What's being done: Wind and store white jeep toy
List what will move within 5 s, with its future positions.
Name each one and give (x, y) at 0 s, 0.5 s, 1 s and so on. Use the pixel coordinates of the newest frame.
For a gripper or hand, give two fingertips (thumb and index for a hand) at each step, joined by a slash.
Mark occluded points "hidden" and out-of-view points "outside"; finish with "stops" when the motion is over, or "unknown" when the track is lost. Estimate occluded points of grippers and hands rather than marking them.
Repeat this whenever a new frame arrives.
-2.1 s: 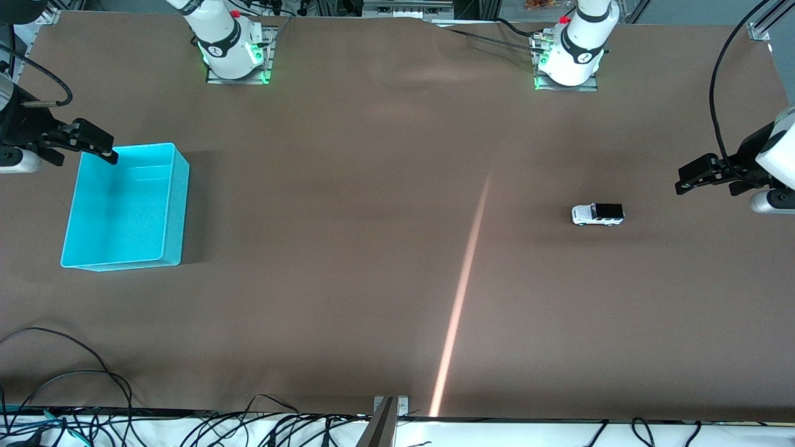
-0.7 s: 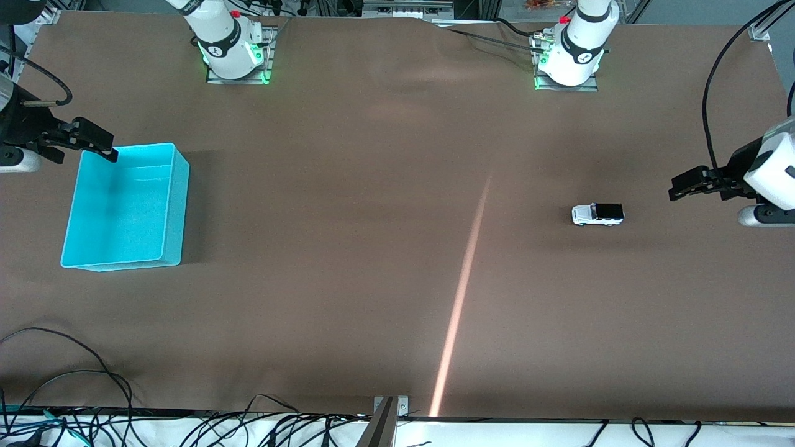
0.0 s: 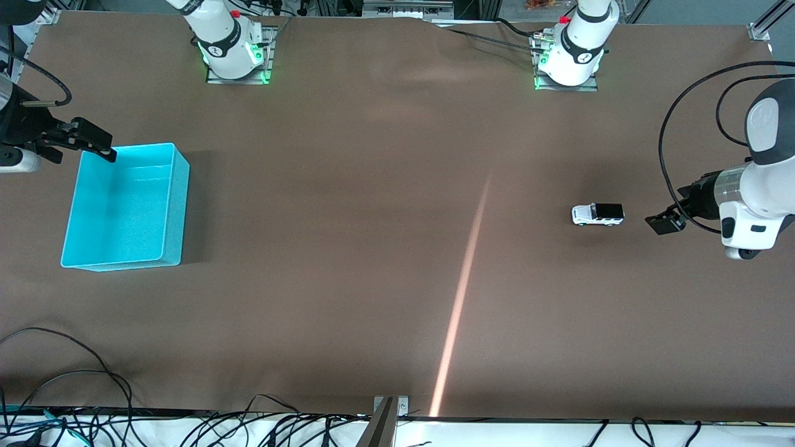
white toy jeep: (598, 215) (598, 215) (598, 215) (598, 215) (598, 215) (585, 217) (561, 219) (534, 210) (544, 212) (575, 217) (607, 222)
robot's left gripper: (649, 220)/(679, 194) (637, 241)/(646, 206) (613, 232)/(613, 201) (610, 226)/(606, 196) (604, 223)/(601, 201) (602, 227)/(600, 212) (562, 225)/(562, 210) (537, 216)/(537, 201) (546, 218)/(545, 203) (579, 223)/(578, 208) (621, 229)/(620, 214)

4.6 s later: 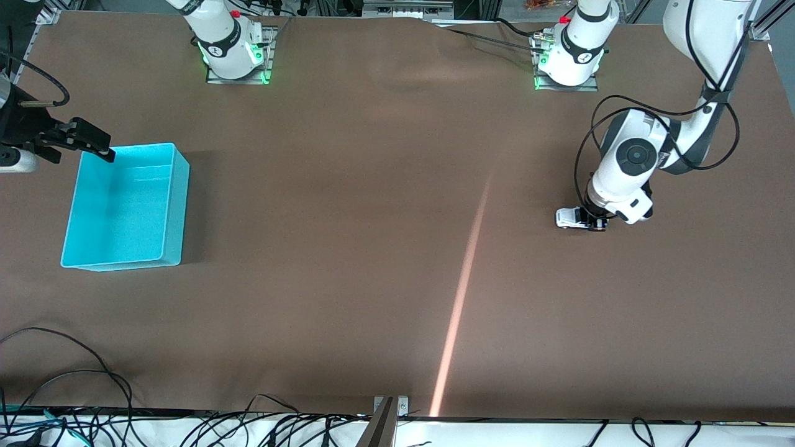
white toy jeep: (581, 219) (613, 223) (622, 225) (616, 226) (593, 220) (541, 206) (468, 188) (386, 168) (299, 146) (227, 128) (175, 116)
robot's left gripper: (587, 225)/(586, 209) (627, 230)/(626, 215) (625, 240)/(623, 217) (655, 251)/(654, 221) (684, 240)/(694, 207) (698, 237)/(726, 209) (711, 219)/(751, 200) (695, 196)/(738, 182) (670, 193)/(712, 181) (661, 193)/(702, 183) (660, 193)/(702, 183)

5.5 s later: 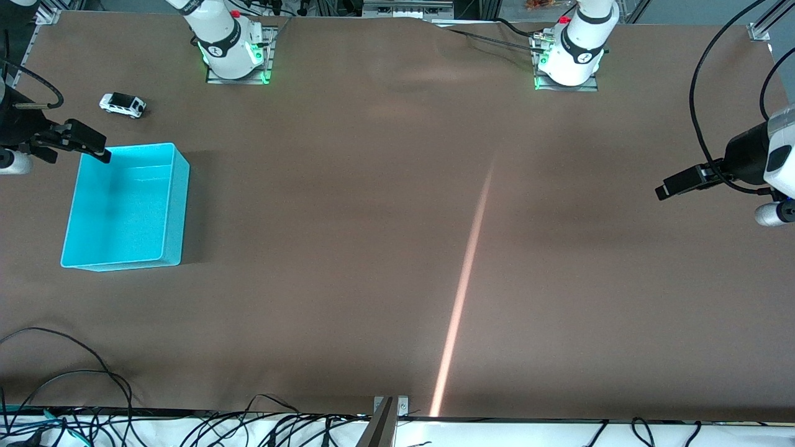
robot's left gripper: (660, 193)/(701, 183) (662, 191)/(704, 181) (671, 185)/(714, 174) (678, 169)/(723, 159) (689, 166)/(733, 155) (691, 166)/(736, 155) (688, 161)/(733, 150) (692, 149)/(738, 137) (691, 146)/(737, 135) (676, 143)/(723, 134) (678, 144)/(726, 134)
robot's right gripper: (57, 158)/(106, 158) (57, 158)/(106, 158) (57, 158)/(106, 158) (57, 158)/(106, 158) (57, 158)/(106, 158) (57, 158)/(106, 158) (57, 158)/(106, 158) (51, 161)/(101, 162) (34, 173)/(85, 175) (32, 181)/(83, 183) (31, 183)/(82, 185)

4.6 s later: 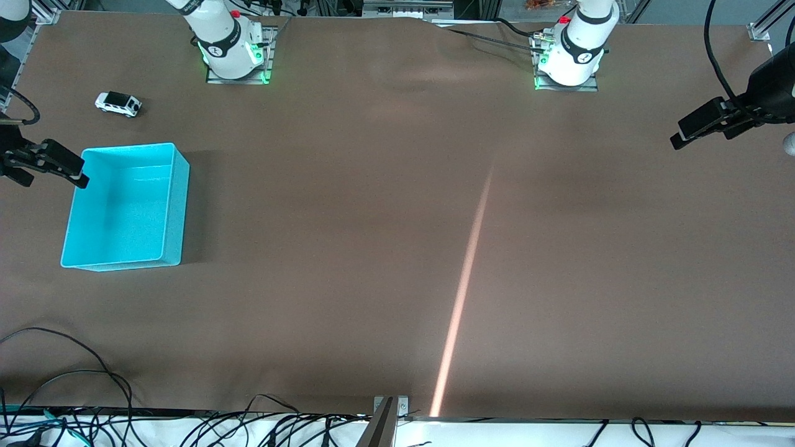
human hand: outside outside outside outside outside outside (41, 68)/(66, 73) (50, 86)/(63, 91) (49, 82)/(65, 88) outside outside
robot's left gripper: (675, 143)/(723, 134) (681, 144)/(729, 135) (692, 146)/(739, 135) (688, 145)/(735, 135) (686, 145)/(733, 135) (680, 144)/(728, 134) stops
robot's right gripper: (32, 182)/(83, 183) (30, 185)/(81, 187) (16, 184)/(66, 189) outside/(22, 171) outside outside outside outside outside outside outside

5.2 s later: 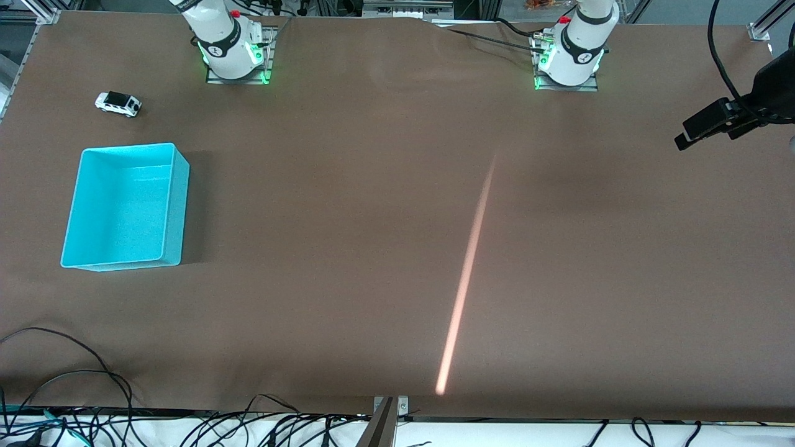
robot's right gripper: outside (29, 98)/(27, 130) (59, 101)/(53, 131) (96, 103)/(91, 131) (100, 93)/(95, 120) (116, 94)/(111, 122) (105, 79)/(99, 106) (104, 80)/(97, 108) (108, 89)/(101, 117) (116, 92)/(110, 119) (123, 95)/(117, 122)

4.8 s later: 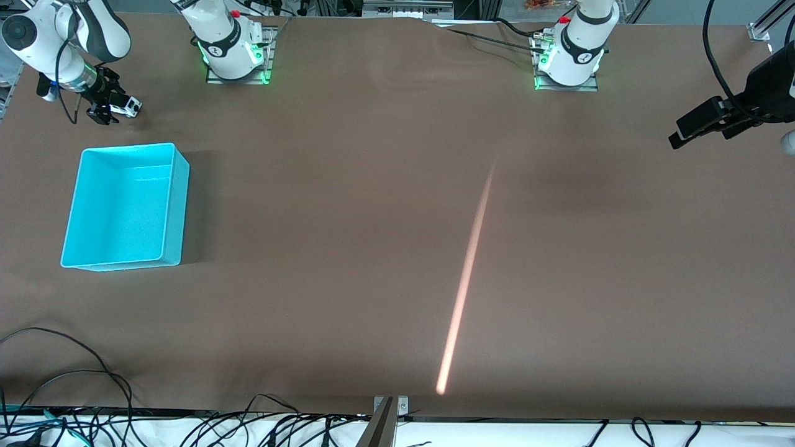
white toy jeep: (118, 104) (106, 104) (95, 104) (69, 98) (62, 104) (41, 111) (41, 132) (51, 156) (70, 181) (104, 209) (131, 214)
robot's left gripper: (674, 143)/(722, 134) (674, 143)/(721, 134) (674, 143)/(721, 134) (674, 143)/(721, 134) (686, 143)/(733, 134) (692, 147)/(739, 137) (683, 145)/(731, 138) (697, 147)/(745, 139) (722, 137)/(773, 129) (723, 137)/(773, 129) (725, 144)/(774, 135)
robot's right gripper: (120, 94)/(115, 121) (123, 100)/(119, 119) (110, 102)/(106, 117) (74, 84)/(72, 101) (65, 98)/(66, 115) (45, 92)/(53, 110) (42, 121)/(53, 135) (33, 140)/(48, 149) (62, 166)/(81, 171) (96, 197)/(114, 201) (123, 204)/(139, 207)

